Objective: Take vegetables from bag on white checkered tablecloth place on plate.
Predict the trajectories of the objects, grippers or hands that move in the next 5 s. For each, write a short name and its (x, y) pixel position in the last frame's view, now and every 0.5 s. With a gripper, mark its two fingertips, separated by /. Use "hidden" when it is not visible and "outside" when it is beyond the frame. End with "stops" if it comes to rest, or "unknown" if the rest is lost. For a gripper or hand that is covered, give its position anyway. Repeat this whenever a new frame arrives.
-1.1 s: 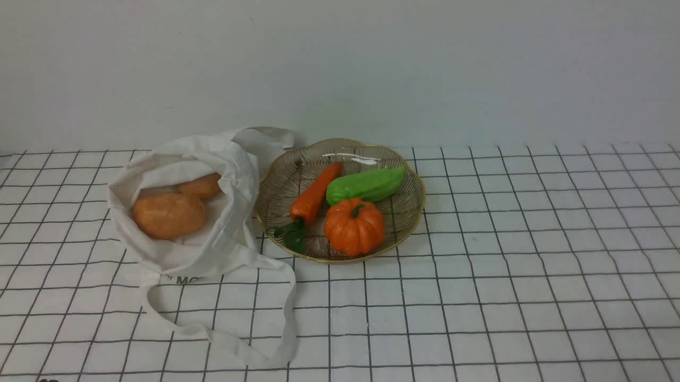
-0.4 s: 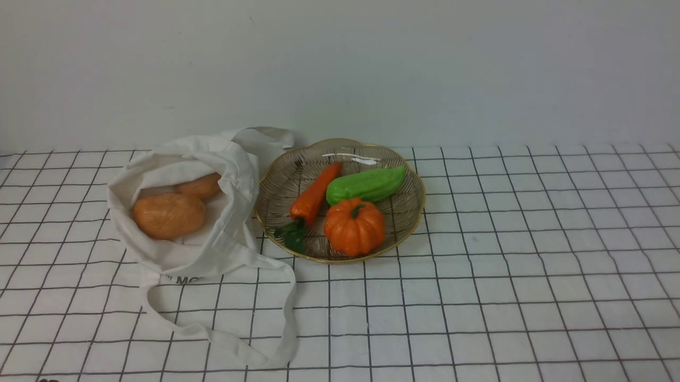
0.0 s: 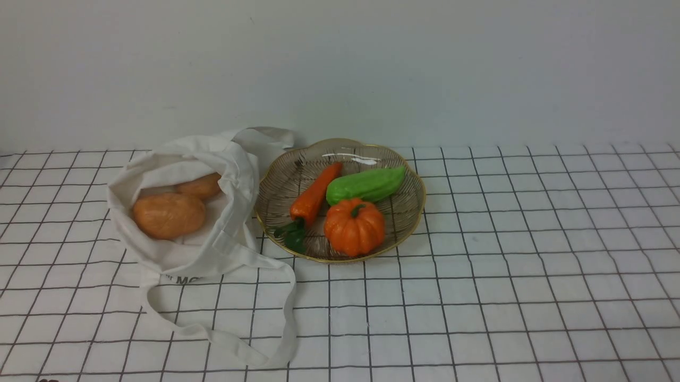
large brown potato: (169, 215) (169, 215) (169, 215) (169, 215) (169, 215) (169, 215) (168, 212) (165, 225) (161, 253) (211, 236) (281, 203)
orange-brown potato: (200, 188) (200, 188) (200, 188) (200, 188) (200, 188) (200, 188) (199, 187) (190, 189) (175, 192) stops
white cloth tote bag: (191, 212) (191, 212) (191, 212) (191, 212) (191, 212) (191, 212) (190, 212) (182, 214) (170, 218) (166, 219) (164, 219)
robot's left gripper: outside outside (91, 358)/(91, 358) (148, 327)/(148, 327) (143, 247)/(150, 246) (151, 230)/(192, 207) (167, 230)/(193, 199) (152, 232)/(182, 206) (118, 251)/(163, 236) (175, 170)/(219, 163) (284, 177)/(322, 185)

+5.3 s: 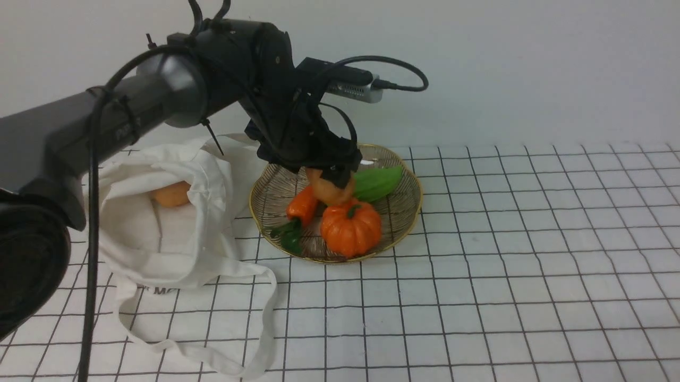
large brown potato: (327, 181) (301, 184) (291, 185) stops
robot's left gripper: (302, 169)/(342, 182) (298, 143)/(336, 156) (255, 71)/(255, 71) (139, 267)/(139, 267) (129, 365)/(129, 365) (129, 372)/(129, 372) outside outside stops

